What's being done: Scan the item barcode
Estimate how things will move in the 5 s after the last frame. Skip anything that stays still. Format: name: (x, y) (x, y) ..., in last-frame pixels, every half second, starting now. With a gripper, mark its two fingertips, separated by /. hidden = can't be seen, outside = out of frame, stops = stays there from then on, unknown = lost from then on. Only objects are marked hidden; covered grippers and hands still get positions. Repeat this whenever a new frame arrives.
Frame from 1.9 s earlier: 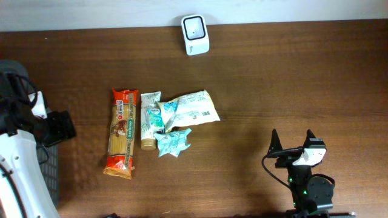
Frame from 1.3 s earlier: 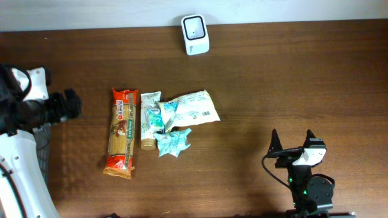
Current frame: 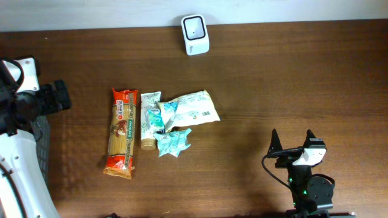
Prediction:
pale yellow snack bag: (189, 111) (189, 111) (189, 111) (189, 111) (189, 111) (190, 111) (190, 111) (205, 108) (224, 95) (232, 95) (233, 107)
crinkled teal pouch: (172, 142) (172, 142) (172, 142) (172, 142) (172, 142) (172, 143) (172, 143) (180, 148) (186, 152) stops
small teal tissue pack: (155, 119) (155, 119) (155, 119) (155, 119) (155, 119) (157, 121) (157, 121) (160, 126) (161, 129) stops
robot's right gripper: (275, 130)/(306, 130) (265, 132)/(296, 125) (248, 91)/(276, 84) (192, 96)/(211, 91) (168, 110)/(186, 111) (210, 94)/(227, 97) (153, 117)/(172, 114) (170, 128)/(189, 127) (232, 104)/(255, 102) (223, 74)/(244, 73) (222, 116)/(237, 104)

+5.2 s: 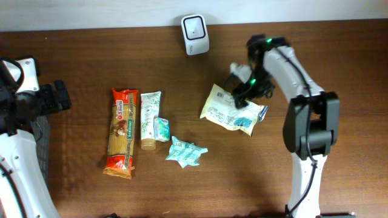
pale yellow snack bag: (233, 111) (234, 110) (236, 110) (237, 109) (238, 109) (237, 106) (235, 104) (233, 104) (233, 112) (233, 100) (232, 86)
robot's right gripper: (236, 105)/(254, 94) (193, 120)/(212, 115) (176, 114)/(197, 111) (193, 117)/(215, 113) (255, 98)/(276, 102) (236, 107)/(238, 107) (236, 82)/(236, 82) (248, 98)/(254, 98) (233, 111)/(255, 115) (235, 112)/(235, 112) (246, 77)/(246, 77)

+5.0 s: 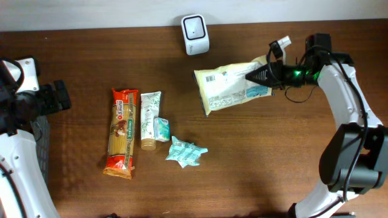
pale yellow snack bag: (232, 85) (209, 35) (209, 17) (239, 48) (270, 80) (301, 111) stops
robot's right gripper: (246, 75)/(246, 75) (217, 26)/(217, 26) (206, 11)/(206, 10) (224, 24)/(225, 24) (314, 91)/(315, 91) (324, 82)/(340, 93) (229, 85)/(246, 83) (217, 103)/(226, 101) (218, 104)/(230, 99) (193, 144)/(206, 141) (189, 151)/(190, 151)

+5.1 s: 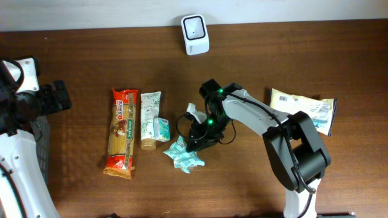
crinkled teal pouch: (184, 155) (184, 157) (195, 125) (207, 117) (207, 117) (202, 117) (203, 84) (204, 50) (206, 29) stops
robot's right gripper: (186, 150)/(192, 150) (183, 162)/(193, 155) (199, 125)/(199, 125) (215, 104)/(220, 97) (208, 114)/(221, 113) (208, 114)/(211, 113) (220, 76)/(221, 76) (220, 54)/(221, 54) (210, 18)/(210, 18) (205, 23)/(205, 23) (208, 24)/(208, 24)

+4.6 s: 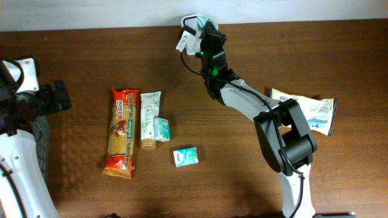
crinkled teal pouch: (207, 25) (206, 27) (202, 20) (201, 17) (221, 27) (287, 61) (309, 84) (313, 87) stops
small teal tissue pack: (186, 157) (186, 157) (186, 157) (186, 157) (186, 157) (186, 157) (186, 157) (186, 157) (186, 157) (199, 161) (204, 158)
robot's right gripper: (207, 23)/(207, 23) (204, 24)/(204, 24) (199, 10)/(200, 10) (201, 14)/(201, 14) (212, 8)/(212, 8) (307, 61)/(308, 62) (307, 83)/(323, 93) (211, 100)/(228, 96) (161, 158)/(173, 152) (194, 151)/(205, 145) (200, 155)/(210, 148)

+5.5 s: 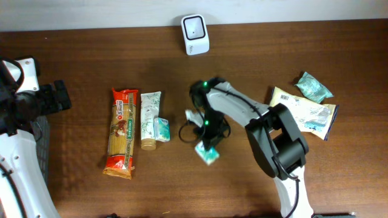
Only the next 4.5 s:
small teal tissue pack: (207, 153) (208, 111) (208, 111) (221, 111) (230, 102) (233, 99) (234, 102) (235, 105) (224, 98) (210, 65)
robot's right gripper: (207, 147)/(208, 147) (204, 103)/(217, 92) (188, 99)/(194, 98) (204, 127)/(213, 125) (235, 105)/(245, 104) (231, 87)/(243, 83) (237, 102)/(244, 100) (236, 106)/(241, 105) (223, 100)/(223, 100) (213, 60)/(213, 60)

